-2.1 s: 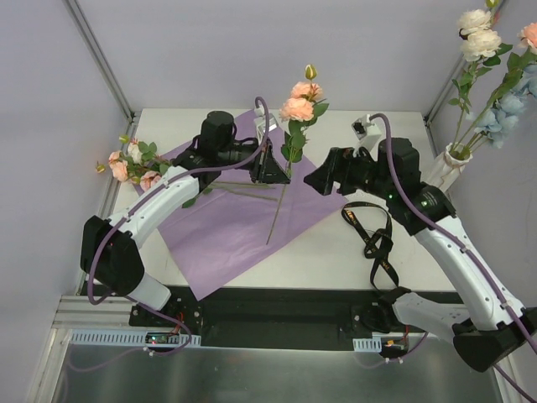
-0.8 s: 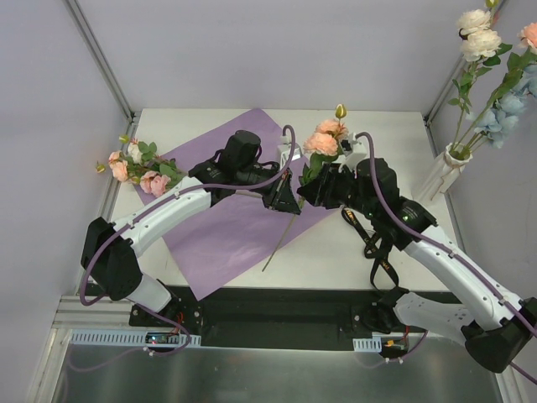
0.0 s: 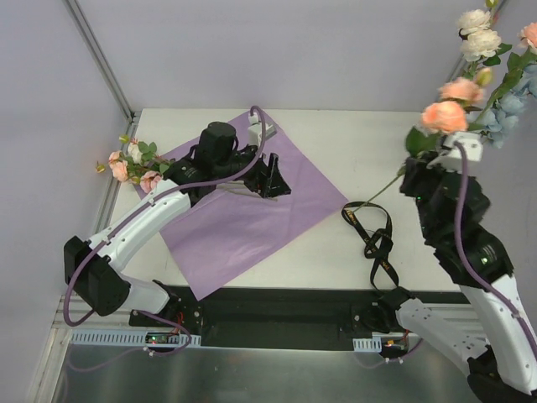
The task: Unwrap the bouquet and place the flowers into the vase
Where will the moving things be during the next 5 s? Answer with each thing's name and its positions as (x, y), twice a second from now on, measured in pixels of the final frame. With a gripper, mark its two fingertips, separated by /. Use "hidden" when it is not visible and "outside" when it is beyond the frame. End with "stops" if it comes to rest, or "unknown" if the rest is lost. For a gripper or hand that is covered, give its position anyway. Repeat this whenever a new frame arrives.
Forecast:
short-stemmed peach rose: (428, 139) hidden hidden hidden (508, 129) (503, 130) (497, 132) stops
robot's left gripper: (278, 179)/(291, 190) (274, 175)/(288, 185) (273, 174)/(287, 184) (271, 172)/(285, 182) (271, 172)/(285, 182) (266, 169)/(281, 177) (244, 166)/(263, 168) (212, 201)/(223, 186) (218, 191)/(220, 179) (215, 190)/(216, 182) (216, 186)/(216, 183)
robot's right gripper: (410, 158)/(410, 158) (527, 94)/(528, 94) (529, 83)/(530, 83) (509, 97)/(514, 99) (473, 114)/(511, 132) (461, 154)/(495, 178) (399, 190)/(431, 204) (368, 216)/(399, 221) stops

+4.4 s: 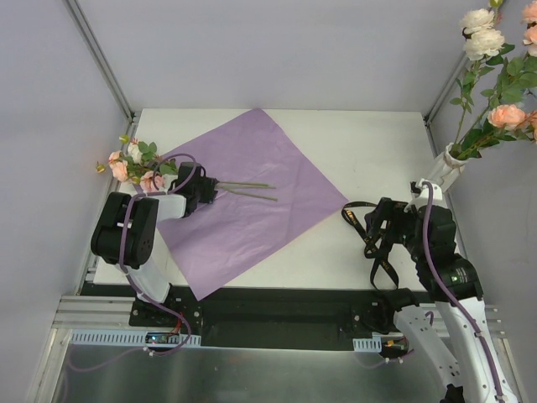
pink rose stem: (198, 186) (198, 186) (198, 186) (199, 184) (202, 183) (204, 179) (220, 140) (246, 117) (270, 132) (294, 147) (348, 134)
robot's left gripper: (215, 190)/(217, 181) (216, 186)/(216, 183) (216, 188)/(217, 184) (217, 181)/(217, 179) (218, 173)/(218, 170) (219, 178)/(219, 177) (228, 156)/(229, 155) (290, 162)/(291, 163) (295, 184)/(295, 184) (296, 186)/(297, 187) (297, 190)/(298, 191)
robot's right gripper: (367, 216)/(398, 219) (366, 215)/(397, 218) (367, 215)/(397, 218) (366, 215)/(397, 218) (366, 215)/(396, 218) (366, 216)/(396, 219) (355, 213)/(384, 213) (331, 191)/(355, 187) (300, 173)/(322, 171) (292, 168)/(308, 168) (291, 168)/(299, 169)

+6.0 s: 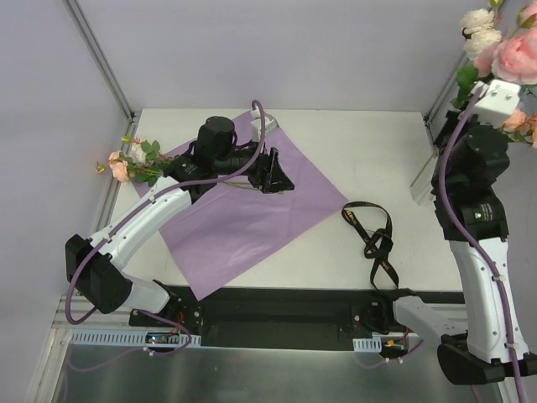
pink rose stem: (485, 84) (497, 67) (502, 65) (498, 80) (492, 97) (469, 118) stops
robot's left gripper: (286, 175)/(295, 185) (285, 175)/(295, 186) (285, 176)/(295, 186) (285, 176)/(295, 186) (285, 176)/(295, 187) (285, 176)/(296, 187) (286, 177)/(296, 187) (279, 175)/(291, 183) (236, 160)/(253, 159) (199, 173)/(207, 162) (194, 172)/(198, 163)
robot's right gripper: (462, 112)/(464, 113) (502, 69)/(504, 70) (512, 72)/(513, 73) (488, 96)/(489, 96) (476, 118)/(477, 118) (450, 131)/(477, 141) (440, 144)/(473, 162) (331, 185)/(361, 187) (310, 218)/(339, 213) (320, 218)/(349, 214) (332, 223)/(361, 216)

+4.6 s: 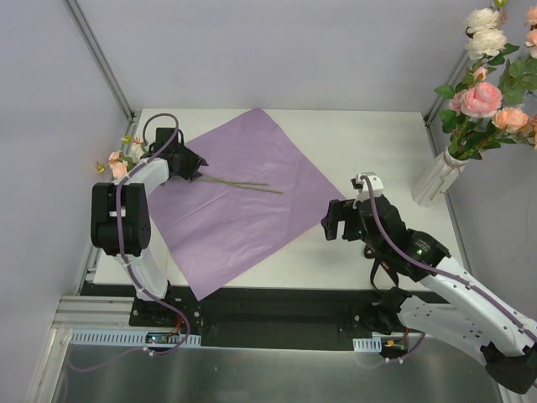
white rose stem: (190, 170) (190, 168) (190, 167) (203, 156) (259, 140) (309, 161) (311, 168) (312, 171) (353, 152) (481, 122) hidden
robot's left gripper: (201, 173)/(207, 164) (191, 172)/(195, 163) (194, 170)/(195, 167) (201, 152)/(201, 151) (264, 151)/(265, 151) (305, 185)/(306, 186) (308, 191)/(309, 192) (307, 191)/(307, 192) (300, 184)/(308, 192) (295, 176)/(304, 186) (293, 176)/(304, 188)
robot's right gripper: (323, 221)/(352, 216) (336, 224)/(366, 216) (342, 224)/(373, 217) (335, 225)/(365, 218) (314, 211)/(344, 203) (307, 180)/(327, 177) (310, 174)/(321, 174) (303, 174)/(310, 174) (332, 168)/(332, 168) (504, 100)/(505, 100) outside

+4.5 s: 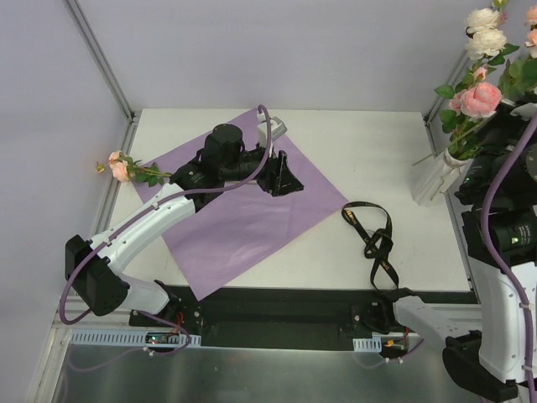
white rose stem: (491, 119) hidden hidden (516, 55) (512, 69) (505, 90) (502, 99) (500, 104) stops
robot's left gripper: (295, 176)/(304, 186) (293, 176)/(304, 188) (293, 176)/(304, 189) (293, 178)/(304, 190) (293, 178)/(304, 190) (293, 178)/(304, 190) (293, 178)/(304, 190) (293, 178)/(304, 190) (293, 178)/(304, 190) (286, 172)/(299, 183) (206, 149)/(223, 140)
robot's right gripper: (521, 95)/(521, 96) outside outside outside (514, 85)/(514, 85) (496, 114)/(497, 114) (482, 128)/(483, 129) (459, 137)/(489, 152) (437, 169)/(468, 192) (327, 207)/(357, 208) (315, 219)/(344, 215)

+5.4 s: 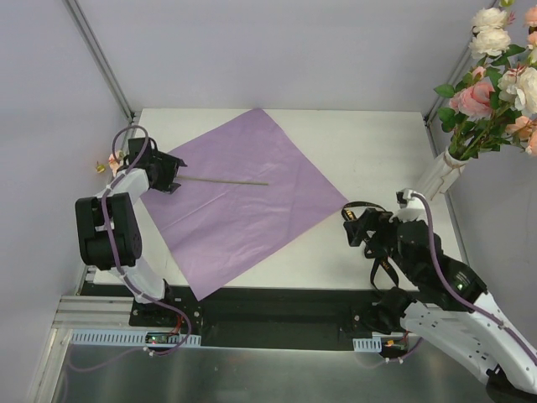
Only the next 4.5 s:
long-stemmed peach rose: (169, 173) (169, 173) (169, 172) (169, 169) (215, 148) (269, 147) (298, 174) (322, 164) (388, 131) (455, 98)
robot's left gripper: (179, 183)/(185, 165) (173, 186)/(174, 174) (172, 178)/(172, 171) (171, 171)/(171, 169) (183, 132)/(184, 131) (273, 161)/(273, 161) (295, 195)/(296, 196) (294, 194)/(295, 195) (290, 190)/(295, 196) (280, 180)/(291, 192)
robot's right gripper: (346, 223)/(375, 224) (364, 230)/(393, 234) (366, 232)/(395, 236) (363, 231)/(393, 236) (361, 229)/(392, 234) (330, 221)/(360, 216) (305, 188)/(323, 186) (291, 178)/(303, 178) (294, 178)/(295, 178) (400, 118)/(401, 118)

